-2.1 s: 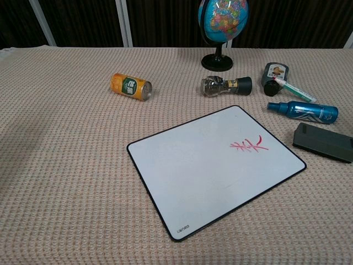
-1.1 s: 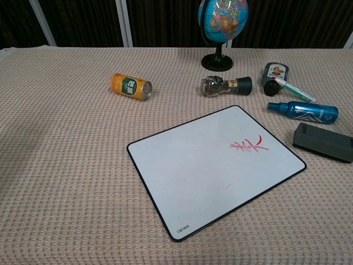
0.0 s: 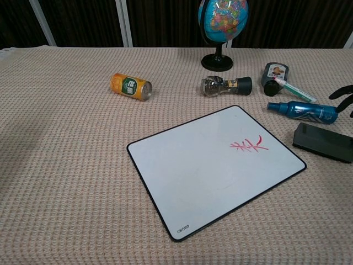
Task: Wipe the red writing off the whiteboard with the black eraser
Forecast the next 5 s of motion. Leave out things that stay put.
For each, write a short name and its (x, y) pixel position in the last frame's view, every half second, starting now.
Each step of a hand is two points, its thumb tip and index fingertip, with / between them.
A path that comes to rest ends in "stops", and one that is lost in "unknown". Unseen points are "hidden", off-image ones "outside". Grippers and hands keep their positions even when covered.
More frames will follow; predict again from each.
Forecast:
black eraser: (325, 143) (325, 143) (325, 143) (325, 143) (325, 143) (325, 144) (323, 135) (293, 120) (250, 121) (233, 123) (232, 132)
black five-fingered robot hand: (352, 138)/(329, 98) (326, 151)/(311, 116) (317, 150)/(308, 125) (310, 149)/(305, 126) (312, 147)/(307, 126) (315, 146)/(310, 127) (313, 137)/(307, 118) (292, 123)/(277, 105) (250, 127)/(234, 107) (233, 130)/(217, 111) (231, 139)/(215, 120)

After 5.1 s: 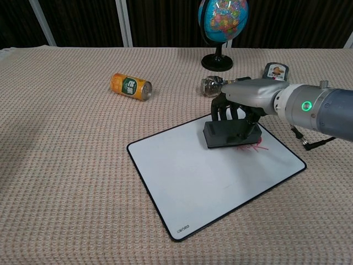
black eraser: (232, 134) (242, 141) (249, 144) (246, 131) (246, 129) (261, 149) (271, 135) (308, 127) (335, 132) (334, 142) (334, 142)
black five-fingered robot hand: (231, 140)/(215, 121) (240, 149)/(224, 129) (246, 153)/(231, 132) (242, 138)/(229, 119) (242, 136)/(229, 117) (257, 160)/(243, 136) (267, 144)/(253, 122) (305, 134)/(292, 113) (334, 139)/(317, 114) (343, 133)/(319, 99) (352, 105)/(328, 68)

